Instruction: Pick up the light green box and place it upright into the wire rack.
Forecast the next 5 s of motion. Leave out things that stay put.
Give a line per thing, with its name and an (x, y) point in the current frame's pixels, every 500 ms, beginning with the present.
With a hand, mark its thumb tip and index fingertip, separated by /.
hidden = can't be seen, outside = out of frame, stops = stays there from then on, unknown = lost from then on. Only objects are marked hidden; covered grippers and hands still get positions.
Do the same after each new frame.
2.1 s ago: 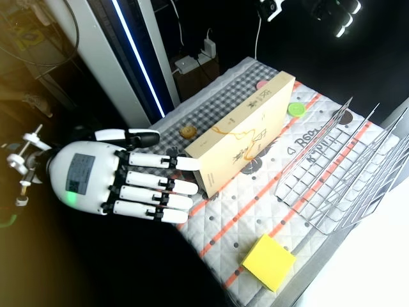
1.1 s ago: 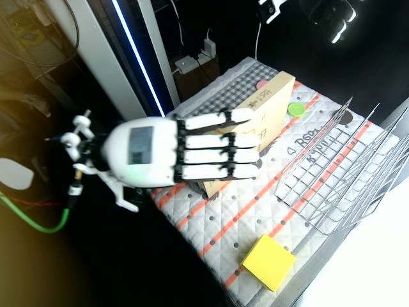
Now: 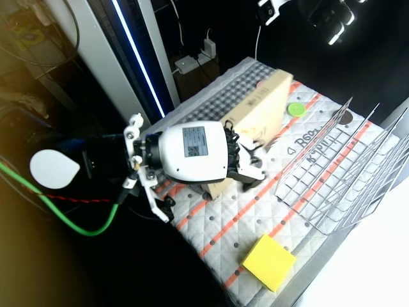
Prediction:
pale flat cardboard box: (242, 133) (239, 130) (255, 124) (275, 106) (295, 88) (310, 81) (313, 83) (314, 99) (319, 101) (316, 104) (311, 99)
metal wire rack: (345, 170) (345, 170) (345, 170) (346, 171) (347, 171) (347, 171) (347, 171) (347, 171) (352, 172) (357, 174) (357, 174)
left robot hand: (217, 132)/(261, 148) (216, 133)/(249, 149) (225, 129)/(262, 148) (243, 108)/(284, 125) (262, 86)/(307, 102) (279, 78)/(324, 92) (285, 79)/(332, 93) (290, 100)/(332, 115) (296, 104)/(336, 119) (294, 106)/(335, 122) (288, 94)/(332, 109)

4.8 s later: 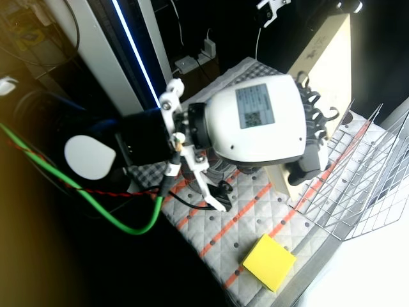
pale flat cardboard box: (309, 107) (314, 86) (325, 81) (330, 89) (329, 98) (328, 105) (328, 106) (330, 106) (335, 114) (332, 127) (330, 146)
left robot hand: (286, 105)/(328, 121) (291, 77)/(337, 90) (302, 72)/(349, 84) (308, 82)/(352, 96) (307, 94)/(349, 109) (307, 101)/(348, 116) (310, 99)/(352, 115) (315, 96)/(359, 113) (321, 101)/(367, 119) (319, 116)/(363, 133) (315, 122)/(385, 109)
right robot hand: (310, 28)/(327, 47) (310, 28)/(327, 47) (310, 28)/(326, 47) (309, 28)/(326, 48) (308, 29)/(325, 48) (308, 29)/(325, 49) (308, 30)/(325, 49) (309, 30)/(325, 49) (308, 29)/(325, 49) (310, 22)/(325, 36) (312, 17)/(325, 25)

